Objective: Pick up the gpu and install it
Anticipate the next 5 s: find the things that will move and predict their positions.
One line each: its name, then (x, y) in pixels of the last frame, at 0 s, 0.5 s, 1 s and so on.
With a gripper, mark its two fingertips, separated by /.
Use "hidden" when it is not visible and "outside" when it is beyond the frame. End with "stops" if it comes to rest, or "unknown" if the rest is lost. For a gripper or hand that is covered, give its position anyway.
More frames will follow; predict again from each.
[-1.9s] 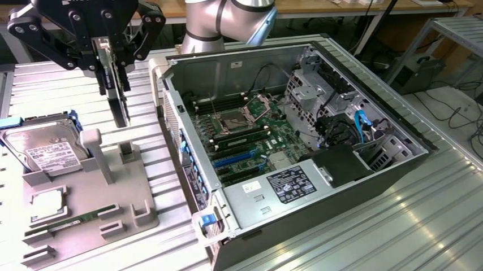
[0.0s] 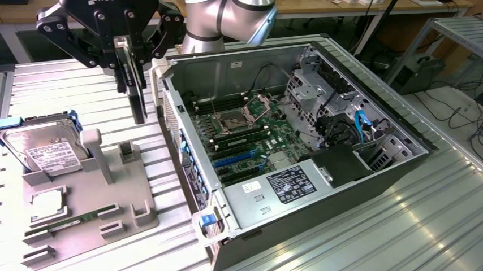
graphics card with black fan: (132, 83) (140, 81) (150, 80) (157, 79) (162, 79) (168, 78) (172, 77) (176, 76) (181, 75) (186, 75) (189, 75)
black two-finger gripper: (122, 91)/(143, 87) (130, 90)/(151, 86) (138, 89)/(159, 85) (145, 88)/(166, 84) (150, 87)/(170, 83) (154, 86)/(174, 82) (158, 85)/(179, 82) (163, 85)/(183, 81) (168, 84)/(188, 81) (173, 83)/(192, 80) (177, 83)/(195, 79)

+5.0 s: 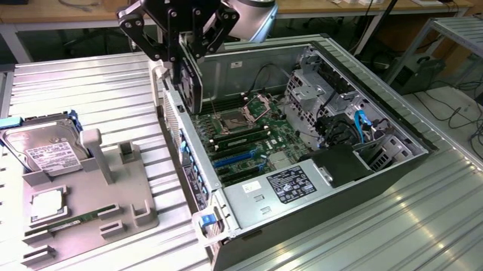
graphics card with black fan: (189, 75) (194, 74) (199, 73) (203, 73) (206, 72) (208, 71) (211, 71) (228, 68) (245, 65) (263, 63) (274, 61)
black two-finger gripper: (177, 83)/(195, 79) (182, 82)/(200, 78) (186, 81)/(205, 78) (190, 81)/(208, 77) (193, 80)/(211, 77) (196, 80)/(214, 76) (199, 79)/(217, 75) (217, 77)/(234, 73) (236, 75)/(252, 71) (254, 72)/(269, 69) (267, 71)/(282, 67)

